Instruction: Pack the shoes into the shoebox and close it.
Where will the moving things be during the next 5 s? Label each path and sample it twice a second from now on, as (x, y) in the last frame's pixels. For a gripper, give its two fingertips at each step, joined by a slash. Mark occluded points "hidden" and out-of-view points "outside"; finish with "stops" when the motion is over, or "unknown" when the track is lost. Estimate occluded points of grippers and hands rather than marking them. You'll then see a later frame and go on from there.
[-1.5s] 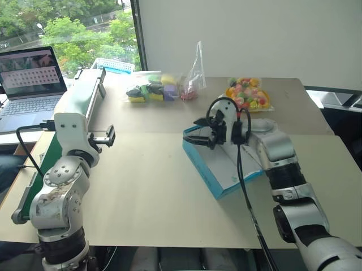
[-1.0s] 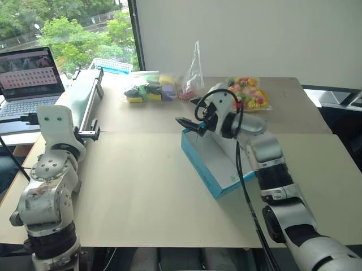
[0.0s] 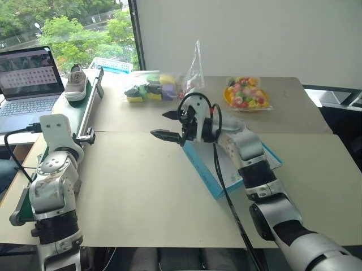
grey-brown shoe with white sole: (76, 84) (69, 100) (61, 115) (61, 125) (86, 98) (161, 101) (201, 91) (204, 98) (203, 97) (207, 115) (216, 132)
left gripper: (92, 127)/(61, 125) (84, 124)/(54, 123) (75, 121)/(48, 120) (70, 120)/(53, 119) (93, 96)/(78, 95) (167, 98)/(155, 95) (209, 90)/(198, 88) (216, 95)/(204, 91) (214, 96)/(203, 93) (203, 116)/(190, 108) (191, 133)/(179, 123)
right gripper: (150, 132)/(162, 115) (151, 136)/(163, 119) (151, 140)/(163, 123) (153, 137)/(166, 121) (156, 122)/(170, 111) (202, 61)/(209, 62) (213, 63)/(218, 63) (209, 73)/(214, 65) (205, 82)/(211, 81) (205, 100)/(209, 98) (208, 117)/(211, 113)

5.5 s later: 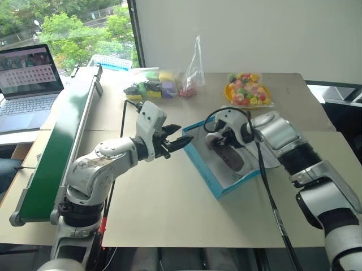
grey-brown shoe with white sole: hidden hidden hidden hidden hidden (84, 73) (76, 89) (69, 107) (61, 128) (89, 122) (164, 95)
left gripper: (193, 137)/(182, 126) (193, 135)/(180, 125) (196, 130)/(183, 119) (150, 134)/(131, 127) (117, 138)/(90, 134) (85, 142)/(50, 141) (71, 140)/(36, 140) (63, 141)/(29, 141) (68, 144)/(39, 144) (94, 135)/(73, 133) (166, 111)/(148, 105)
right gripper: (212, 143)/(214, 139) (213, 143)/(216, 138) (202, 132)/(208, 113) (191, 132)/(201, 111) (175, 140)/(185, 120) (159, 148)/(169, 129) (162, 139)/(173, 122) (163, 139)/(175, 121) (171, 139)/(184, 122) (180, 122)/(192, 108) (193, 81)/(201, 76)

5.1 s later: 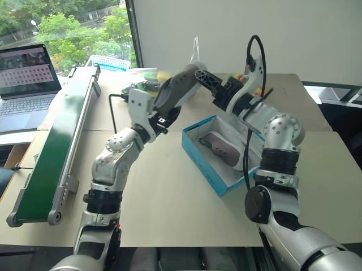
grey-brown shoe with white sole: (179, 89) (200, 82) (198, 85) (205, 93) (212, 123) (219, 147) (223, 166) (221, 167) (227, 167) (227, 166) (224, 165)
left gripper: (180, 107)/(163, 100) (201, 100)/(184, 94) (196, 110)/(177, 102) (181, 125)/(161, 115) (179, 133)/(159, 121) (178, 134)/(158, 122) (178, 140)/(158, 126) (183, 168)/(169, 147) (188, 171)/(177, 148) (186, 166)/(180, 143) (175, 162)/(168, 139)
right gripper: (196, 73)/(203, 69) (200, 76)/(205, 74) (201, 85)/(205, 81) (206, 91)/(210, 86) (208, 117)/(212, 112) (216, 141)/(219, 136) (216, 162)/(218, 154) (217, 155)/(219, 140) (252, 125)/(271, 111) (279, 180)/(291, 180) (261, 182)/(265, 182)

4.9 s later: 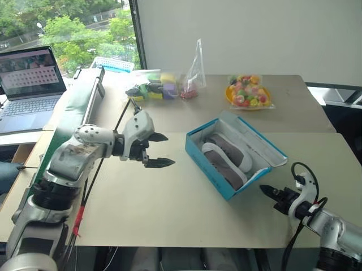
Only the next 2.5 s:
blue shoebox with hinged lid: (232, 156) (229, 155) (233, 148) (232, 143) (225, 155) (227, 158)
right gripper: (260, 186)/(264, 186) (265, 168)/(269, 167) (260, 158)/(265, 155) (280, 113)/(284, 112) (228, 112)/(232, 112) (212, 145)/(215, 142)

